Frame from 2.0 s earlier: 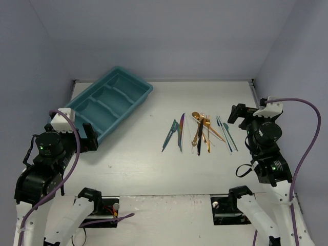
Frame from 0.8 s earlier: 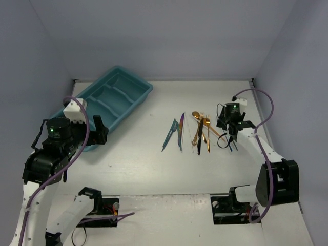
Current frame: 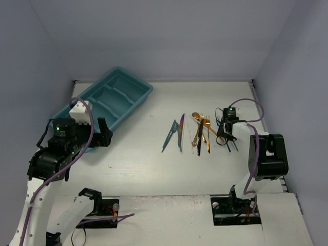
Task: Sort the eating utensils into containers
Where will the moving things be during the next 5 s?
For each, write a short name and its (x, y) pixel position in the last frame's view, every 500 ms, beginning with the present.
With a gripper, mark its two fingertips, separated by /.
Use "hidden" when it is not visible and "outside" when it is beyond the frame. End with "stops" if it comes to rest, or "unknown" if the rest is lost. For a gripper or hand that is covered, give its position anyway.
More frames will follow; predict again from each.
white chopstick: (225, 134) (222, 135) (203, 121) (179, 112) (167, 111) (157, 112) (104, 116) (76, 128) (80, 133) stops
robot's left gripper: (92, 131)/(113, 132) (95, 131)/(115, 132) (104, 127)/(122, 127) (141, 123)/(155, 125) (158, 126)/(171, 128) (161, 125)/(163, 125) (118, 125)/(120, 124) (80, 134)/(82, 133) (76, 137)/(85, 127) (94, 120)/(107, 114) (101, 130)/(115, 128)
robot's right gripper: (221, 135)/(226, 137) (221, 134)/(223, 134) (205, 116)/(207, 116) (178, 111)/(179, 111) (165, 113)/(166, 113) (160, 112)/(166, 113) (181, 104)/(198, 109) (202, 117)/(220, 122) (217, 121)/(235, 127) (226, 131)/(242, 138) (226, 128)/(237, 132)

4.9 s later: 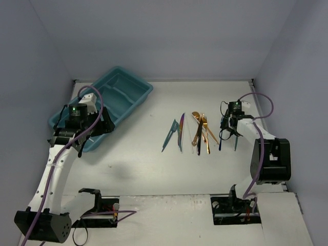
white chopstick: (227, 135) (227, 135) (227, 134) (224, 125) (191, 118) (173, 120) (165, 120) (131, 118) (89, 126) (82, 131) (82, 132)
robot's left gripper: (100, 129)/(114, 126) (102, 131)/(115, 128) (102, 131)/(116, 128) (103, 132)/(116, 129) (136, 132)/(148, 133) (160, 131)/(173, 133) (169, 131)/(170, 131) (155, 132)/(156, 132) (87, 128)/(89, 127) (77, 139)/(82, 134) (77, 130)/(87, 121)
robot's right gripper: (226, 129)/(238, 133) (228, 131)/(235, 133) (226, 130)/(228, 131) (221, 121)/(223, 122) (191, 116)/(192, 116) (169, 119)/(171, 119) (169, 117)/(171, 118) (167, 114)/(181, 117) (193, 115)/(209, 118) (198, 123)/(215, 124) (205, 129)/(217, 129)

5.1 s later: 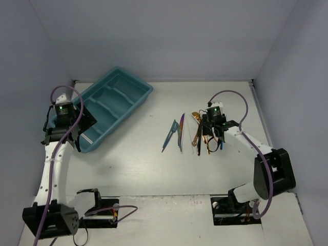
white chopstick: (205, 130) (205, 130) (205, 130) (206, 130) (206, 130) (205, 126) (188, 124) (168, 122) (150, 120) (140, 121) (88, 122)
gold fork: (207, 135) (207, 135) (206, 135) (203, 133) (200, 128) (197, 132) hidden hidden hidden hidden hidden
black knife: (200, 137) (200, 137) (200, 137) (198, 137) (193, 136) stops
robot's left gripper: (83, 127)/(94, 119) (101, 139)/(113, 136) (102, 138)/(114, 135) (103, 138)/(115, 135) (103, 138)/(115, 135) (103, 138)/(115, 135) (119, 131)/(130, 129) (144, 114)/(154, 112) (150, 113)/(153, 113) (141, 116)/(142, 115) (85, 117)/(86, 116)
robot's right gripper: (206, 131)/(216, 131) (210, 136)/(214, 136) (210, 136)/(214, 136) (206, 134)/(209, 134) (203, 131)/(204, 131) (203, 127)/(205, 126) (188, 121)/(190, 121) (160, 128)/(161, 127) (151, 130)/(153, 129) (145, 132)/(158, 127) (171, 128)/(185, 126)

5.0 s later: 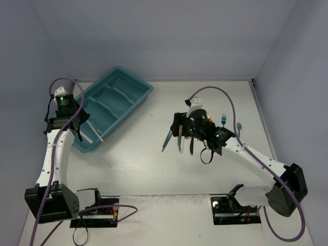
white chopstick: (88, 122) (79, 131) (81, 132) (82, 132) (82, 132) (82, 132) (82, 132) (82, 132) hidden (82, 132) (82, 132)
white chopstick: hidden hidden (207, 132) (207, 132) (207, 132) (206, 130) (202, 126) (191, 122) (169, 120) (156, 118) (155, 117)
gold spoon: hidden hidden (200, 125) (201, 124) (201, 124) (200, 122) (198, 120) (195, 119) hidden (195, 119) (195, 119)
robot's left gripper: (85, 117)/(86, 116) (74, 126)/(75, 125) (69, 127)/(79, 117) (100, 122)/(114, 118) (101, 130)/(115, 128) (101, 130)/(116, 128) (101, 129)/(116, 127) (108, 129)/(121, 126) (133, 109)/(146, 106) (147, 112)/(158, 110) (154, 111)/(156, 110)
robot's right gripper: (171, 128)/(185, 126) (183, 133)/(198, 131) (200, 133)/(213, 133) (205, 134)/(212, 134) (204, 134)/(208, 134) (204, 135)/(205, 134) (206, 135)/(207, 135) (196, 134)/(198, 134) (166, 126)/(168, 126) (157, 126)/(159, 125) (156, 125)/(158, 124)

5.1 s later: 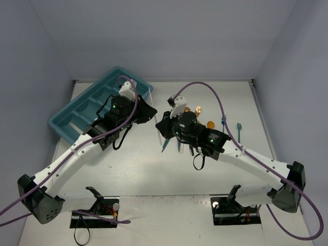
white chopstick: (155, 116) (129, 116) (83, 130) (81, 131) (82, 132) (83, 132) (83, 132) (83, 132) hidden (83, 132) (83, 132)
white chopstick: (184, 135) (184, 135) (184, 135) (184, 135) (184, 135) (184, 135) (189, 134) (189, 125) (175, 119) (165, 119) (163, 117)
gold fork: (192, 135) hidden (192, 135) (192, 135) (192, 135) (192, 135) (198, 136) stops
black knife: (190, 137) (190, 137) (190, 137) (190, 137) (190, 137) (190, 137) (194, 138) (197, 138) stops
robot's left gripper: (154, 111)/(156, 110) (125, 111)/(127, 111) (70, 120)/(72, 119) (69, 127)/(76, 120) (86, 120)/(97, 114) (95, 132)/(106, 128) (96, 131)/(107, 127) (106, 128)/(117, 125) (137, 115)/(148, 113) (154, 116)/(165, 114) (165, 114)/(166, 114)
robot's right gripper: (156, 125)/(158, 124) (157, 126)/(171, 122) (176, 131)/(189, 129) (181, 137)/(190, 136) (184, 141)/(187, 141) (182, 140)/(185, 140) (189, 140)/(190, 140) (192, 132)/(193, 133) (175, 128)/(176, 127) (168, 128)/(169, 127) (165, 128)/(166, 127)

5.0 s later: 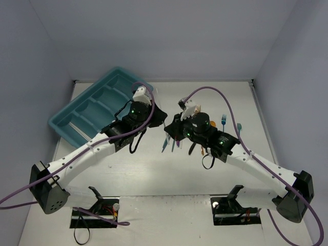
white chopstick: (162, 116) (134, 111) (85, 122) (82, 131) (83, 133) hidden hidden (83, 133) stops
white chopstick: (182, 131) (182, 131) (182, 131) (182, 131) (182, 131) (182, 131) (184, 127) (185, 121) (170, 116) (165, 114) (158, 114)
robot's left gripper: (165, 114)/(166, 114) (138, 111)/(139, 110) (80, 119)/(81, 117) (71, 128)/(80, 121) (84, 114)/(96, 107) (95, 130)/(109, 127) (100, 134)/(113, 131) (125, 122)/(138, 120) (155, 113)/(167, 112) (166, 114)/(169, 113) (147, 109)/(149, 109)
robot's right gripper: (165, 128)/(166, 127) (163, 128)/(176, 124) (174, 134)/(188, 132) (179, 136)/(193, 136) (183, 140)/(190, 140) (181, 140)/(187, 140) (186, 138)/(188, 139) (186, 128)/(188, 128) (173, 130)/(174, 129) (170, 130)/(172, 129) (165, 130)/(177, 127)

